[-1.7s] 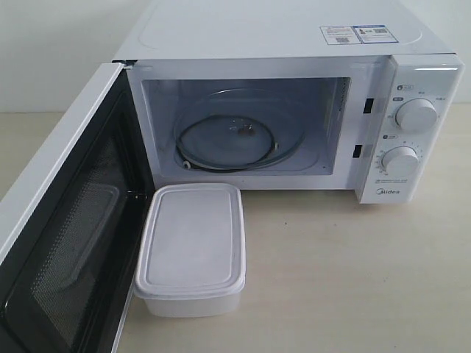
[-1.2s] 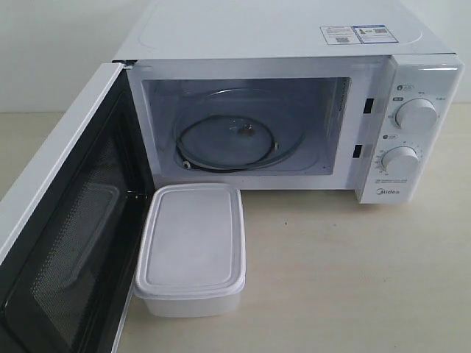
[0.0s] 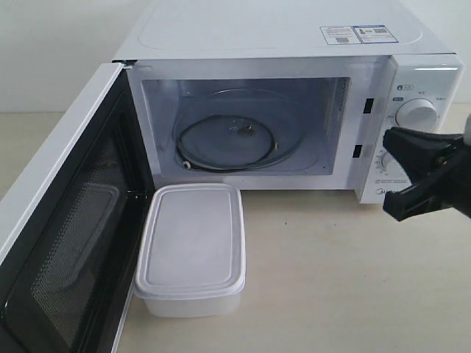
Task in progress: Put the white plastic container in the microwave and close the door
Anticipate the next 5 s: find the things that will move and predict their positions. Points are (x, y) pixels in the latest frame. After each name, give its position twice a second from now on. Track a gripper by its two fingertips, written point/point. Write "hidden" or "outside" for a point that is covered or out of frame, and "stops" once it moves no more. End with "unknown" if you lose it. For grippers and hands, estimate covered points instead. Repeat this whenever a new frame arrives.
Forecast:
white plastic container: (191, 249) (191, 249) (191, 249) (191, 249) (189, 249) (187, 248) (183, 244) (224, 202) (256, 168) (237, 127) (242, 113)
robot's right gripper: (386, 136)/(386, 136) (313, 223)/(313, 222) (244, 207)/(245, 208) (242, 229)/(259, 240) (223, 253)/(241, 263) (221, 239)/(237, 249) (226, 239)/(232, 243) (265, 231)/(270, 235) (285, 195)/(287, 201) (244, 145)/(247, 151) (248, 121)/(250, 127)

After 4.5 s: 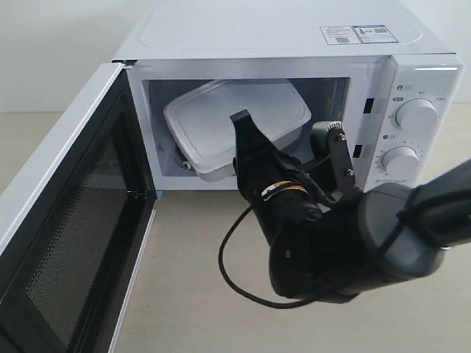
white plastic container: (237, 127) (242, 113) (237, 120) stops
robot's right gripper: (244, 145)/(247, 151) (248, 121)/(250, 127) (238, 111)/(247, 134) (223, 149)/(223, 149) (204, 159)/(204, 159) (217, 139)/(217, 139) (196, 160)/(196, 160) (255, 143)/(255, 143) (260, 124)/(260, 124) (437, 96)/(438, 96) outside

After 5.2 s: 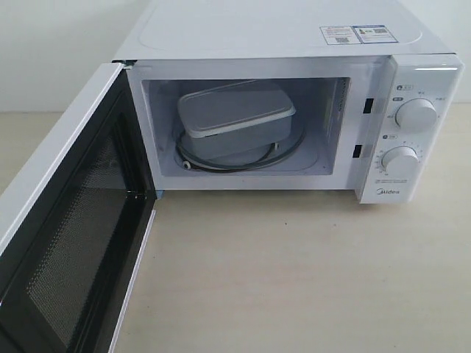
white microwave door: (74, 231) (74, 231) (74, 231) (74, 231) (74, 231) (74, 231) (74, 231) (77, 232) (119, 227) (238, 178) (254, 141)
robot's left gripper: outside outside outside outside outside outside outside outside (85, 160)/(86, 160) (102, 102)/(103, 101) (91, 76)/(92, 76)

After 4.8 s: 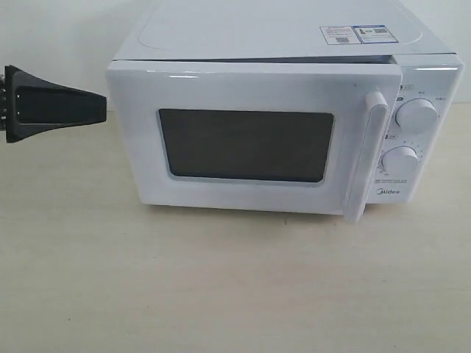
robot's left gripper: (108, 111)/(109, 111) (109, 87)/(110, 87) (78, 89)/(79, 89) (56, 108)/(57, 108) (28, 151)/(30, 152) (4, 130)/(7, 131) (0, 125)/(2, 125) (0, 122)/(3, 123) (2, 124)/(5, 124) (9, 130)/(11, 131) (9, 131)/(12, 131)
robot's right gripper: outside outside outside (448, 52)/(448, 52) (241, 126)/(241, 126) (281, 113)/(281, 113) (333, 99)/(333, 99) (338, 99)/(338, 99) (342, 87)/(343, 87) (344, 71)/(344, 71) (348, 80)/(348, 80)

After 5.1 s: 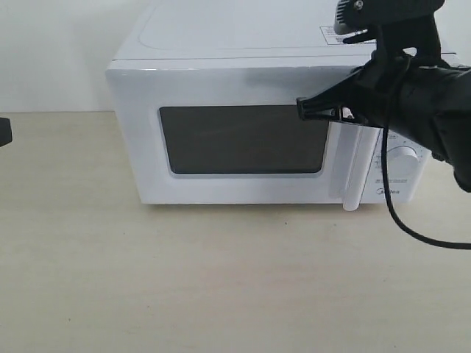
robot's right gripper: (353, 81)/(353, 81) (365, 85)/(366, 85) (377, 76)/(378, 76) (462, 30)/(462, 30) outside outside outside outside outside outside outside

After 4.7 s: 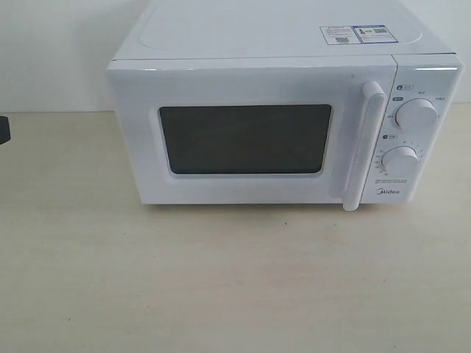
robot's left gripper: (7, 129)/(10, 129) (5, 126)/(7, 127) (3, 125)/(6, 125) (3, 125)/(6, 125) outside outside outside outside outside stops

